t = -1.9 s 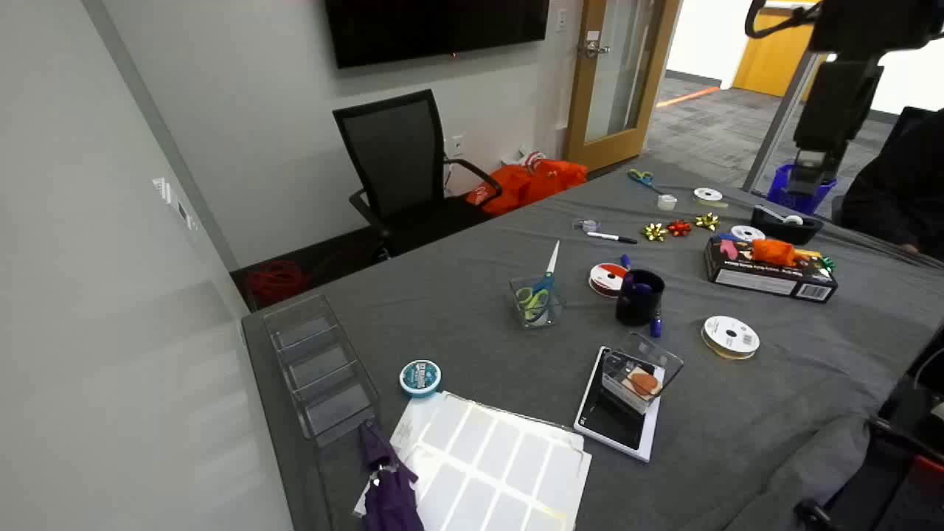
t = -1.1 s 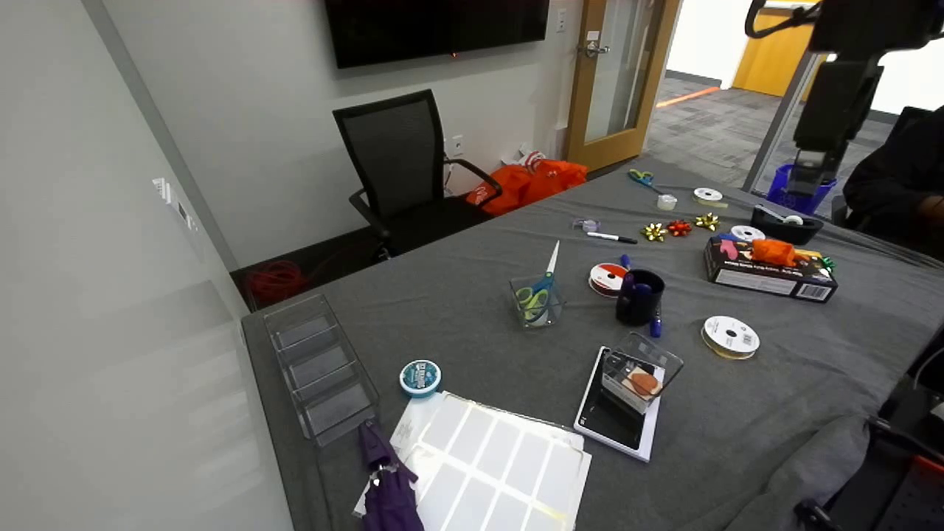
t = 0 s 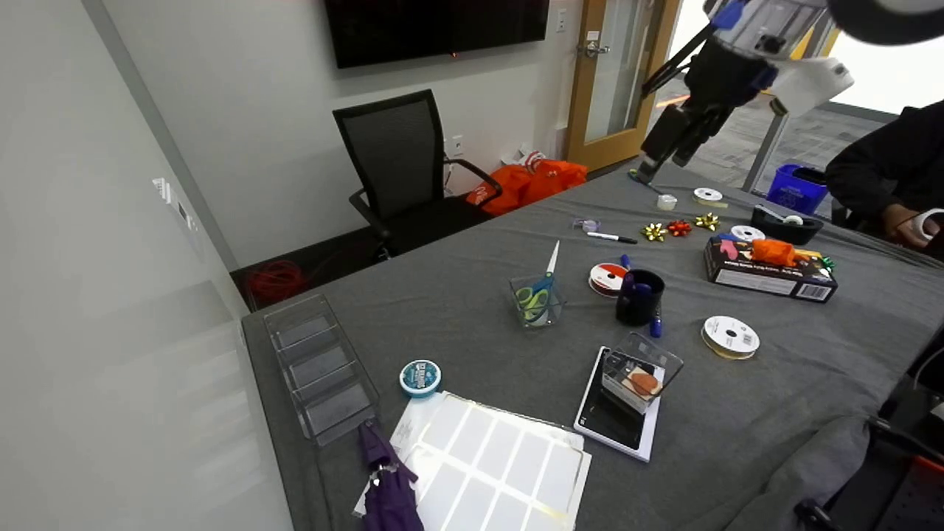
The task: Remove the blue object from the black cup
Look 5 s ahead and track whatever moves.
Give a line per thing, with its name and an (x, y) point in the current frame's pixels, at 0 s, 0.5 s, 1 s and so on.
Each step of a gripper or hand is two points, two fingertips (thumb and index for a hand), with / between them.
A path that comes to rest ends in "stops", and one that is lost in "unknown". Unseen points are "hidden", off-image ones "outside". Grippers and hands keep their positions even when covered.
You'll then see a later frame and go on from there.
human hand: (916, 217)/(925, 236) (923, 225)/(930, 240) (927, 167)/(937, 179) (903, 161)/(916, 172) (895, 171)/(909, 180) (898, 185)/(911, 194) (889, 195)/(903, 204) (899, 199)/(913, 208) (903, 203)/(918, 212) (902, 202)/(916, 211) (909, 195)/(925, 205)
gripper: (676, 160)/(644, 176) (673, 186)/(637, 202) (691, 193)/(655, 212) (692, 195)/(656, 215) (685, 224)/(654, 251) (678, 248)/(651, 276) (670, 254)/(645, 282) (666, 257)/(642, 284) (668, 263)/(646, 290) (659, 274)/(648, 288) (653, 280)/(653, 281)

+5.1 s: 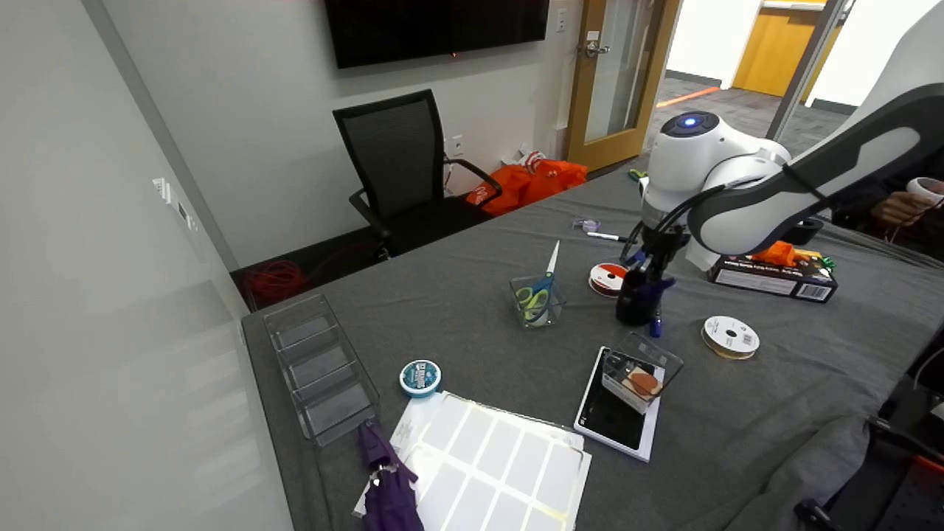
flat blue plastic object: (651, 291) (643, 292) (642, 292) (642, 292) (642, 292) (641, 292) (639, 292) (638, 288) (637, 285) (640, 279) (673, 268)
human hand: (912, 193)/(928, 204) (925, 188)/(939, 197) (934, 182)/(942, 194) (932, 187)/(941, 199) (925, 198)/(940, 208) (922, 202)/(937, 211) (920, 199)/(935, 208) (926, 185)/(938, 195) (931, 171)/(940, 182) (935, 159)/(942, 171) outside
gripper: (654, 279)/(651, 281) (668, 256)/(653, 273) (680, 250)/(656, 276) (681, 262)/(658, 286) (675, 267)/(654, 288) (667, 276)/(647, 298) (658, 286)/(646, 298) (656, 285)/(649, 292) (659, 285)/(656, 289) (670, 277)/(667, 281) (704, 259)/(701, 262)

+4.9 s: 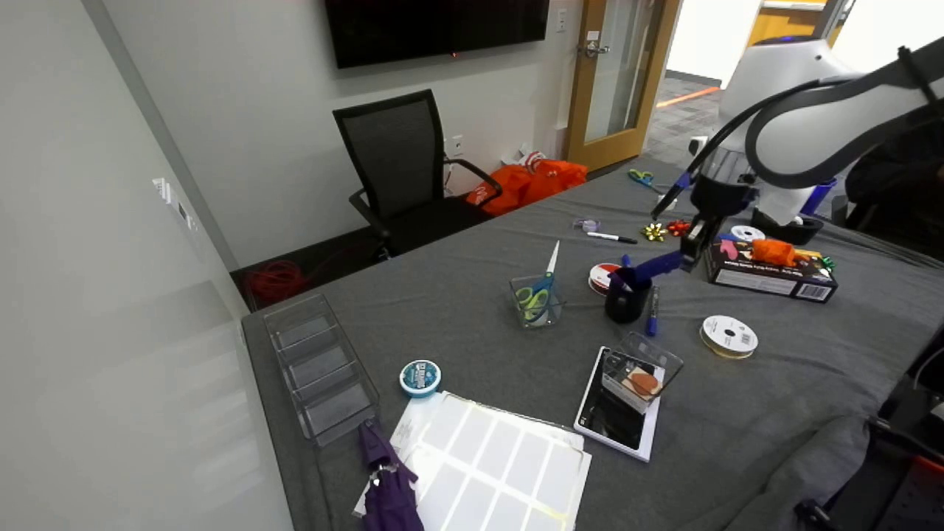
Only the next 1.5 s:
flat blue plastic object: (656, 267) (717, 270) (752, 277) (754, 305)
gripper: (689, 263)/(686, 267) (751, 262)/(749, 266) (783, 268)/(782, 273) (788, 256)/(787, 271)

